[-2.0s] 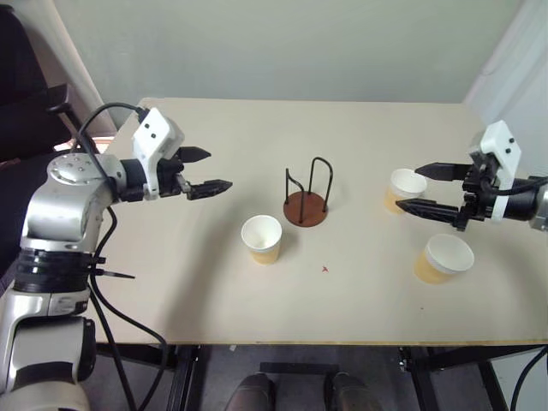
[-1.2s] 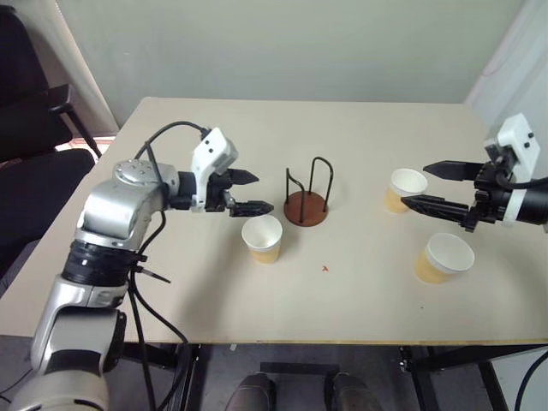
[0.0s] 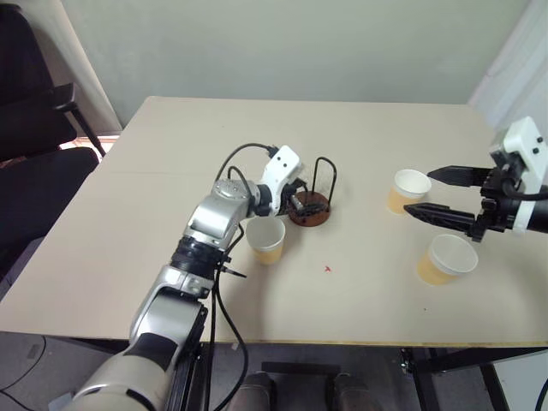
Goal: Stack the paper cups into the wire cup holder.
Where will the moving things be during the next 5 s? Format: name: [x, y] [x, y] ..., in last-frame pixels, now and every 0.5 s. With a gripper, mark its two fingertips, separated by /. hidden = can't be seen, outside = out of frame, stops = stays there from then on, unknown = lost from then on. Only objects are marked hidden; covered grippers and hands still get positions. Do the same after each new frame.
wire cup holder with wooden base: [310, 195] [307, 191] [335, 208] [366, 249] stops
tan and white paper cup: [407, 191] [407, 191] [407, 191] [407, 191] [407, 191] [407, 191] [407, 191] [407, 191] [412, 181] [376, 212] [382, 205]
left gripper: [307, 184]/[327, 207] [306, 184]/[308, 188] [329, 200]/[331, 205] [360, 243]/[362, 248] [343, 237]/[345, 254] [320, 202]/[324, 228] [277, 160]/[289, 197] [295, 180]/[300, 222] [308, 179]/[307, 223] [299, 180]/[297, 223] [295, 179]/[293, 223]
right gripper: [426, 174]/[403, 207] [432, 173]/[407, 205] [434, 181]/[412, 217] [436, 196]/[419, 241] [428, 185]/[413, 230] [412, 168]/[400, 209] [410, 174]/[402, 208] [408, 189]/[401, 215] [419, 181]/[408, 196] [390, 214]/[380, 236] [395, 209]/[386, 229]

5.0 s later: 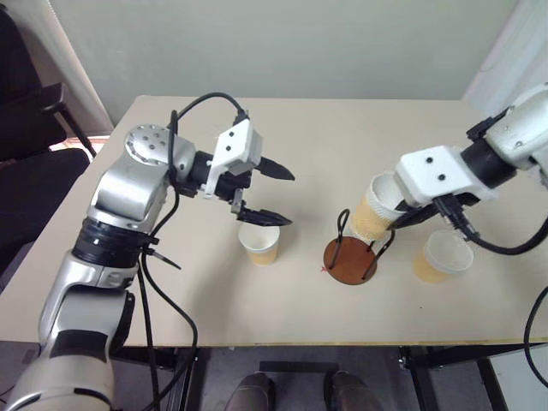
tan and white paper cup: [382, 205] [359, 243] [359, 242] [359, 242] [359, 243] [361, 244] stops
tan and white paper cup: [262, 239] [262, 239] [262, 239] [262, 239] [268, 235] [300, 213] [332, 192] [364, 197] [369, 221] [369, 231] [367, 237]
left gripper: [295, 179]/[293, 223] [295, 184]/[293, 227] [263, 210]/[251, 254] [261, 227]/[245, 262] [264, 233]/[251, 257] [293, 214]/[286, 232] [322, 195]/[321, 208] [354, 201]/[353, 212] [359, 225]/[356, 234] [350, 220]/[337, 238] [329, 203]/[313, 233]
right gripper: [395, 209]/[386, 229] [370, 237]/[382, 259] [372, 209]/[378, 240] [369, 205]/[374, 238] [373, 209]/[375, 243] [396, 213]/[395, 246] [418, 217]/[414, 249] [428, 224]/[421, 258] [430, 229]/[420, 263] [438, 238]/[427, 268] [448, 247]/[437, 274]

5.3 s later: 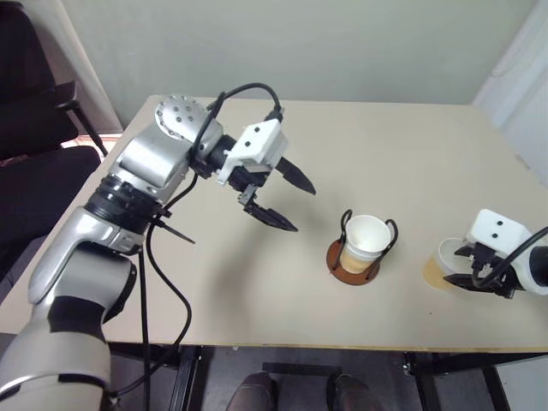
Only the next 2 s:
tan and white paper cup: [455, 264] [431, 241] [404, 215] [383, 211] [367, 237]
right gripper: [454, 253]/[443, 277] [430, 240]/[423, 255] [407, 219]/[402, 232] [386, 213]/[384, 227] [362, 219]/[370, 246]

